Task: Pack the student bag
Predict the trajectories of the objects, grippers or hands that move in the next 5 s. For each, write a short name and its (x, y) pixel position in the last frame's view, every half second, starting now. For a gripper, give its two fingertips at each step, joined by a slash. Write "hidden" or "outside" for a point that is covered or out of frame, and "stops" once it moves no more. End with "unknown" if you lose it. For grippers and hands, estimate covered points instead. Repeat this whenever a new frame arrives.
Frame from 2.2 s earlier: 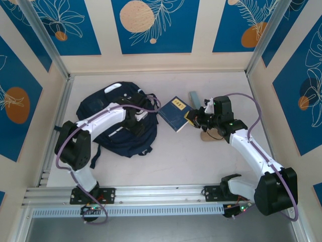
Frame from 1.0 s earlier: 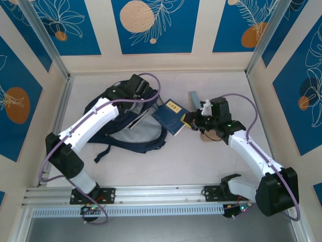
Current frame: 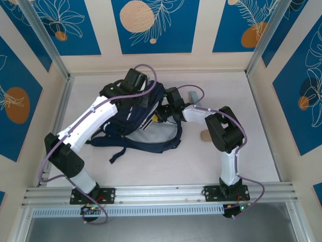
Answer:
navy backpack: (137, 116) (139, 116) (139, 116) (139, 115) (138, 115) (138, 115) (138, 115) (138, 115) (138, 113) (140, 110) (141, 110)
left gripper: (143, 107)/(146, 106) (151, 106)/(154, 105) (145, 122)/(147, 115) (137, 137)/(139, 128) (131, 149)/(133, 141) (129, 153)/(131, 146) (129, 152)/(131, 147) (130, 150)/(132, 146) (133, 146)/(134, 143) (133, 137)/(131, 128) (135, 135)/(132, 126)
right gripper: (153, 116)/(153, 119) (169, 118)/(177, 127) (173, 119)/(184, 127) (170, 120)/(182, 127) (163, 122)/(176, 129) (161, 124)/(175, 132) (163, 129)/(177, 137) (165, 130)/(178, 138) (167, 129)/(178, 136) (175, 118)/(181, 125) (168, 126)/(173, 130)

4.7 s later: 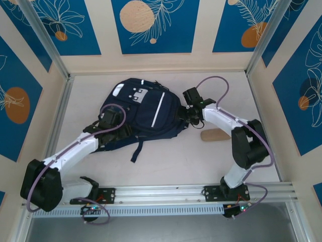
navy backpack: (140, 110) (141, 110) (146, 109) (150, 108) (150, 108) (150, 107) (150, 108) (150, 109) (150, 110) (149, 110) (140, 109)
left gripper: (132, 135)/(130, 126) (136, 136)/(133, 126) (142, 133)/(139, 126) (146, 131)/(144, 126) (146, 130)/(144, 126) (145, 129)/(144, 126) (145, 129)/(143, 125) (143, 129)/(141, 125) (141, 131)/(140, 127) (138, 132)/(137, 129) (132, 132)/(131, 129)
right gripper: (178, 114)/(183, 121) (162, 134)/(166, 136) (155, 138)/(158, 140) (150, 141)/(152, 143) (149, 139)/(151, 141) (148, 137)/(150, 140) (150, 137)/(152, 141) (150, 138)/(153, 143) (158, 139)/(160, 144) (166, 139)/(168, 143) (149, 137)/(153, 143)

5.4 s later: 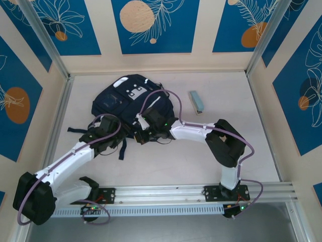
navy backpack: (133, 108) (133, 108) (134, 108) (134, 109) (138, 113) (138, 114) (136, 114) (136, 114) (135, 114) (132, 114) (131, 113)
left gripper: (128, 132)/(126, 129) (129, 134)/(127, 130) (130, 134)/(128, 131) (127, 133)/(126, 130) (118, 128)/(116, 125) (117, 131)/(115, 128) (118, 134)/(116, 131) (118, 137)/(116, 134) (116, 133)/(114, 129) (115, 137)/(118, 127) (118, 137)/(121, 128)
right gripper: (135, 136)/(141, 143) (137, 137)/(142, 144) (147, 139)/(151, 145) (158, 136)/(162, 142) (138, 145)/(145, 153) (132, 147)/(140, 154) (131, 146)/(138, 154) (142, 144)/(148, 151) (142, 143)/(147, 150) (129, 143)/(136, 149) (127, 143)/(134, 150)

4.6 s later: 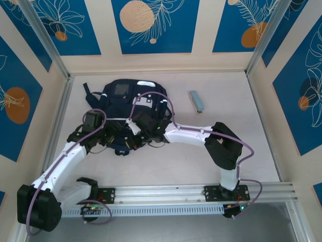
left gripper: (115, 139)/(120, 127) (118, 136)/(121, 129) (119, 137)/(120, 131) (120, 137)/(119, 133) (119, 138)/(118, 135) (118, 141)/(116, 138) (119, 141)/(118, 135) (126, 138)/(127, 129) (140, 139)/(144, 132) (149, 138)/(153, 133) (149, 135)/(151, 132)
right gripper: (126, 143)/(134, 149) (127, 143)/(134, 150) (137, 142)/(143, 148) (148, 141)/(151, 147) (158, 136)/(160, 141) (163, 126)/(165, 131) (164, 120)/(166, 125) (167, 116)/(170, 120) (173, 116)/(176, 120) (177, 115)/(179, 120) (177, 116)/(179, 120)

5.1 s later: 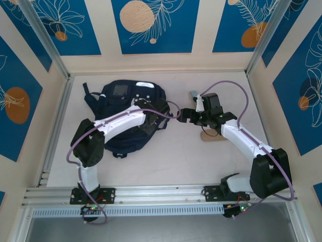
navy backpack: (130, 115) (129, 118) (128, 120) (127, 120) (127, 120) (127, 120) (130, 120) (135, 119) (142, 117) stops
left gripper: (148, 134)/(151, 132) (140, 134)/(143, 132) (138, 136)/(141, 134) (137, 137)/(140, 135) (137, 136)/(140, 135) (137, 136)/(140, 135) (141, 135)/(144, 134) (147, 131)/(150, 129) (151, 127)/(154, 125) stops
right gripper: (177, 116)/(179, 120) (170, 115)/(173, 118) (163, 112)/(168, 113) (161, 110)/(166, 111) (160, 110)/(165, 111) (160, 110)/(165, 112) (159, 113)/(166, 116) (160, 115)/(168, 119) (167, 109)/(174, 113) (169, 107)/(177, 112) (167, 113)/(175, 120)

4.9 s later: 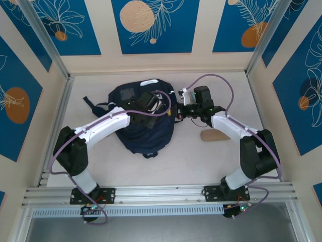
navy backpack: (143, 115) (142, 116) (141, 116) (139, 116) (137, 116) (134, 116) stops
left gripper: (149, 128)/(152, 127) (149, 127)/(152, 126) (147, 127)/(150, 125) (143, 128)/(146, 126) (145, 133)/(147, 128) (146, 137)/(148, 129) (148, 138)/(148, 129) (147, 137)/(148, 127) (149, 136)/(149, 126) (148, 136)/(148, 127) (141, 140)/(143, 135)
right gripper: (169, 112)/(177, 118) (162, 119)/(170, 125) (158, 123)/(167, 129) (166, 116)/(176, 123) (161, 117)/(170, 123) (157, 117)/(165, 123) stops

